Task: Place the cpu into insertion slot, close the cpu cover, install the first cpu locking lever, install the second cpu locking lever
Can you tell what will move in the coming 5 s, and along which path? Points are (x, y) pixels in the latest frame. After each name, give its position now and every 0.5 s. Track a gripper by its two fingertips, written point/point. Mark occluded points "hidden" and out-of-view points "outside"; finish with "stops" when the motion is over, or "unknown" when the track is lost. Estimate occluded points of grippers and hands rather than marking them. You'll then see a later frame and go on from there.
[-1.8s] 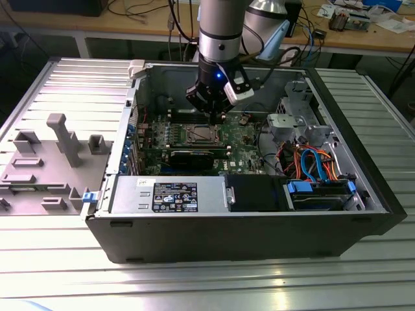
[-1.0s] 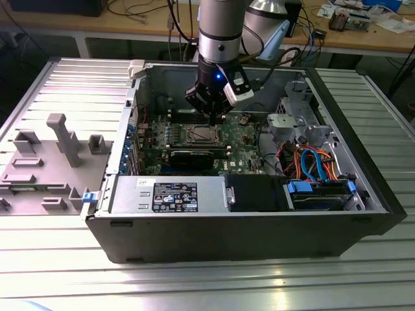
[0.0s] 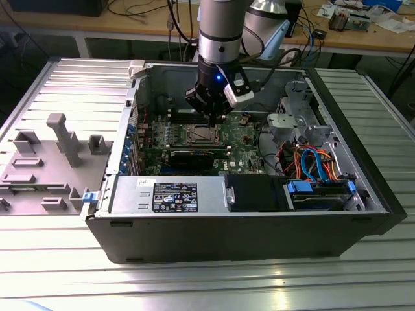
metal cpu locking lever: (210, 133) (210, 133) (210, 133) (210, 133) (210, 133) (210, 133) (209, 133) (207, 134) (205, 134) (202, 136) (200, 139)
gripper: (212, 126)/(212, 126) (212, 126)/(212, 126) (212, 126)/(212, 126) (212, 128)/(212, 128) (212, 127)/(212, 127) (212, 127)/(212, 127) (213, 131)/(212, 131) (210, 133)/(209, 133) (207, 135)/(207, 135) (201, 136)/(201, 136) (196, 139)/(195, 139)

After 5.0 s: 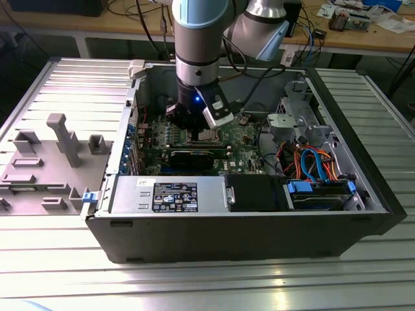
gripper: (196, 139)/(195, 139) (193, 140)/(193, 140) (191, 142)/(191, 142) (190, 142)/(190, 142) (190, 142)/(190, 142) (190, 142)/(190, 142) (190, 143)/(190, 143) stops

